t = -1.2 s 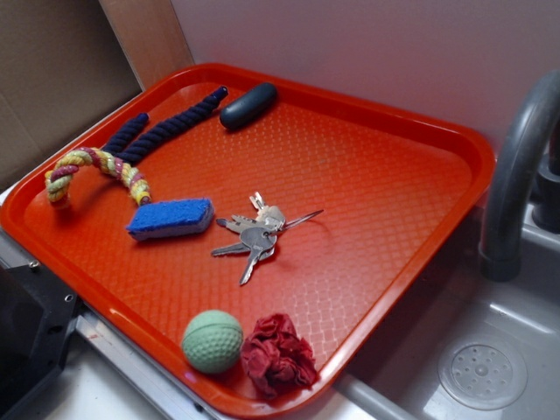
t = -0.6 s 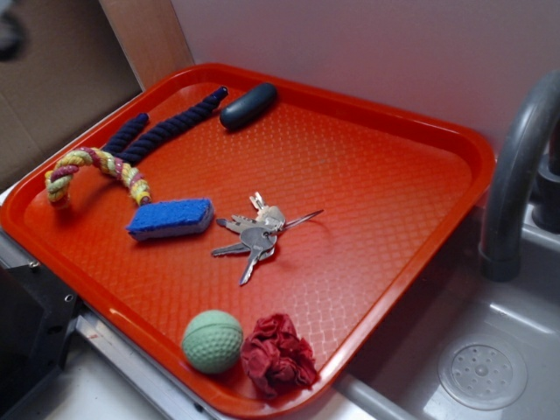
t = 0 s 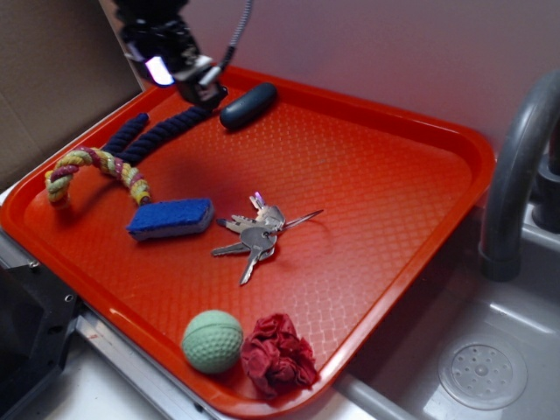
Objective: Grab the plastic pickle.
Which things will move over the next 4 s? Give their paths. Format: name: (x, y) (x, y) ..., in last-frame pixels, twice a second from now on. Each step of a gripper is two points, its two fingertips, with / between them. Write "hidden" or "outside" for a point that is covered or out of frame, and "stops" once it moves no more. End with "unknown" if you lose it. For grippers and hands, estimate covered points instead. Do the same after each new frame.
dark green plastic pickle: (248, 106) (248, 106) (248, 106) (248, 106) (245, 105) (238, 104) (239, 104) (193, 77) (165, 61)
navy blue rope: (158, 132) (158, 132) (158, 132) (158, 129) (159, 124) (160, 121) (160, 121) (164, 126) (166, 129)
robot's right gripper: (173, 74)/(210, 89) (192, 78)/(230, 91) (201, 82)/(240, 94) (232, 95)/(270, 106) (234, 92)/(272, 104) (247, 95)/(279, 108) (248, 99)/(274, 109) (223, 90)/(247, 98) outside

